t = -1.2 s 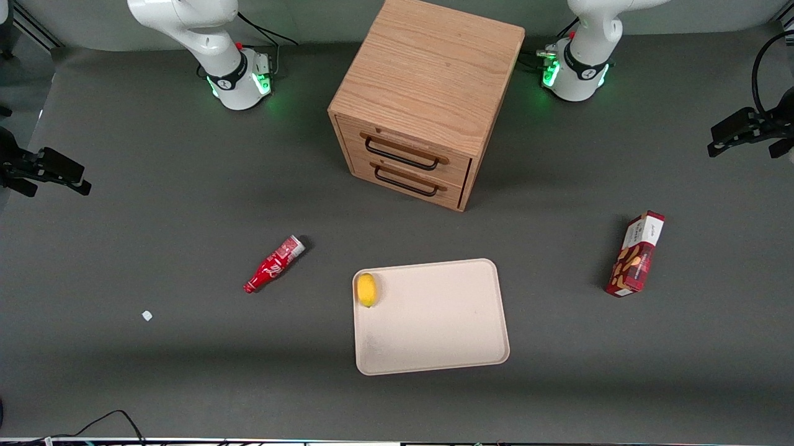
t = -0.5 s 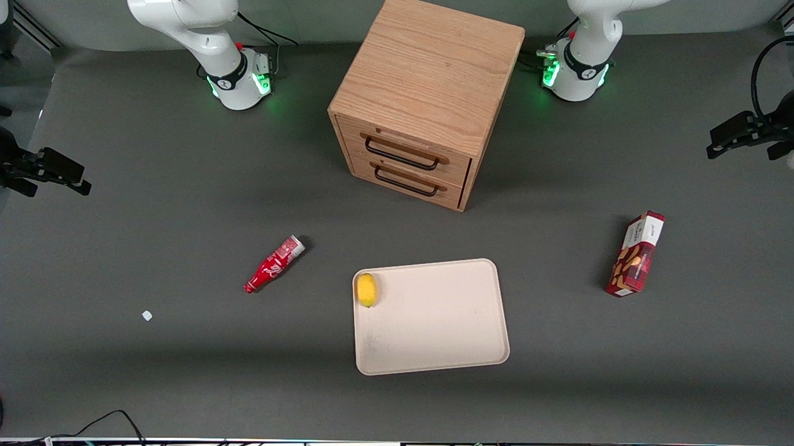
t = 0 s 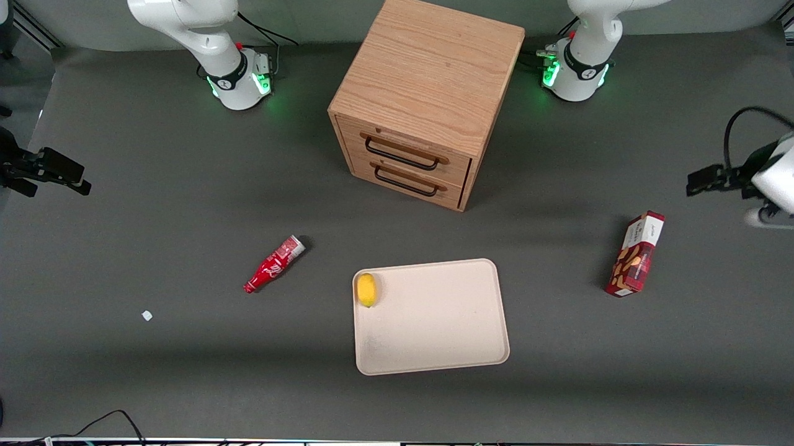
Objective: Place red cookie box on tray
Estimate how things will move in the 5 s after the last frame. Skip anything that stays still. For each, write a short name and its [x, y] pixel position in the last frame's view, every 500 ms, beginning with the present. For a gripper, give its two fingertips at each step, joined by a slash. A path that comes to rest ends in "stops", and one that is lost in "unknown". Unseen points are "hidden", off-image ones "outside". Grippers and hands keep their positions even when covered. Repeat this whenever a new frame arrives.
red cookie box: [635, 254] [635, 254] [635, 254] [636, 254] [638, 255] [639, 255] [652, 254] [611, 262] [541, 276] [497, 298] [495, 306]
gripper: [689, 192]/[741, 194] [645, 236]/[687, 243] [625, 244]/[662, 254] [618, 247]/[653, 258] [623, 252]/[643, 258] [630, 256]/[637, 258] [657, 256]/[664, 258] [619, 254]/[627, 256] [528, 282]/[535, 282] [493, 302]/[499, 301] [494, 310]/[500, 310]

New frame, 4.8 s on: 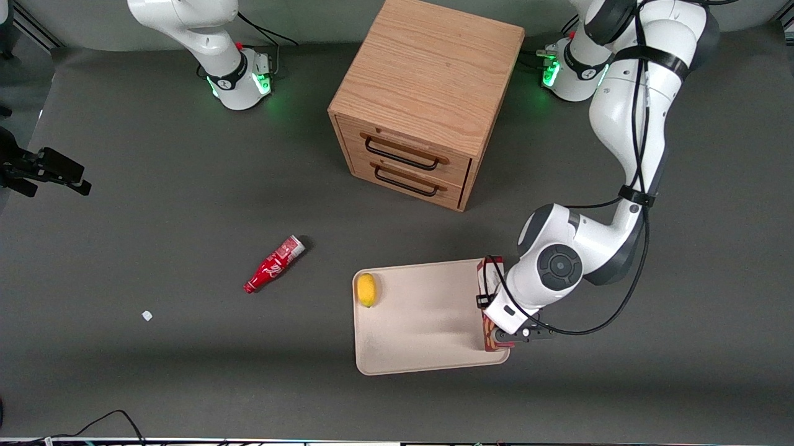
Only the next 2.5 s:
gripper: [492, 307]/[498, 306] [491, 311]/[497, 310] [484, 317]/[507, 315] [483, 323]/[520, 319] [532, 307]/[574, 301] [626, 246]/[673, 242]

